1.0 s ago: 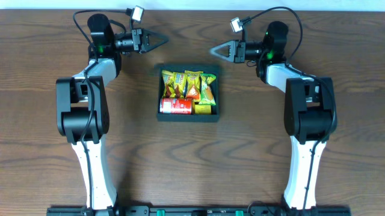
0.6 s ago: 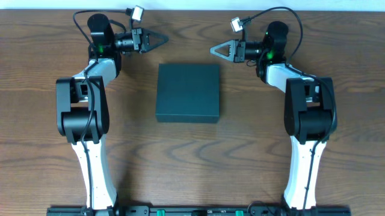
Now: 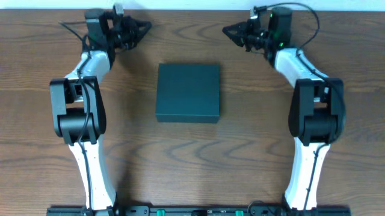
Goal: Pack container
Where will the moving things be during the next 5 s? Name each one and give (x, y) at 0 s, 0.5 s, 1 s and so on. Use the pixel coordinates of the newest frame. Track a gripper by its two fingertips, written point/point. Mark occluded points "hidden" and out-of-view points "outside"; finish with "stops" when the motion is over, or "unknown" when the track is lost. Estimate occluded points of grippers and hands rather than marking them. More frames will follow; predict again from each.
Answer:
robot's left gripper: (150, 23)/(150, 23) (137, 25)/(137, 25) (106, 105)/(107, 105) (90, 147)/(127, 153) (91, 159)/(128, 165) (77, 139)/(117, 144) (102, 135)/(134, 142) (109, 138)/(139, 146) stops
robot's right gripper: (224, 29)/(224, 29) (253, 23)/(253, 23) (295, 110)/(295, 110) (276, 163)/(312, 150) (275, 165)/(311, 152) (275, 165)/(311, 152) (275, 165)/(311, 152) (275, 165)/(311, 152) (275, 165)/(311, 152) (276, 164)/(313, 151) (264, 159)/(297, 140)

